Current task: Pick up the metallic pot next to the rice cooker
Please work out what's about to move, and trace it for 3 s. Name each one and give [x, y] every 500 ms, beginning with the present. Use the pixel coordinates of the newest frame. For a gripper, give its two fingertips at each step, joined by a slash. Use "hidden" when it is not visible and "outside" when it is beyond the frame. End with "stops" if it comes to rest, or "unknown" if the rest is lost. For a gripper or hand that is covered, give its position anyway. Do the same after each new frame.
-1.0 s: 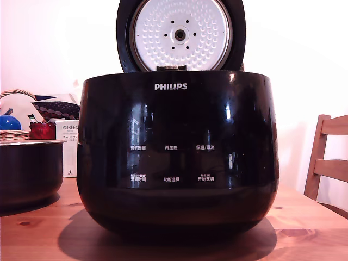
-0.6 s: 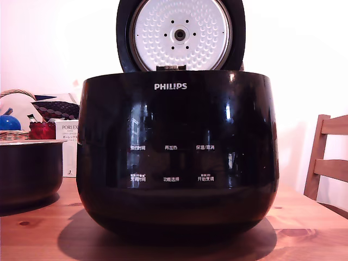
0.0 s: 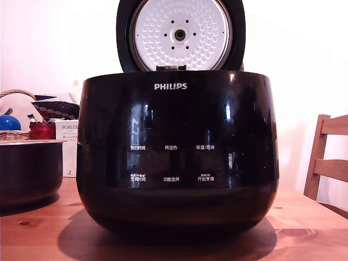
dark metallic pot: [23, 174] [23, 174] [23, 174] [23, 174] [17, 167] [14, 127] [15, 78]
robot gripper: outside outside [0, 150]/[0, 144] [2, 152]/[1, 149] [2, 147]/[1, 144] [1, 111]/[0, 109] outside

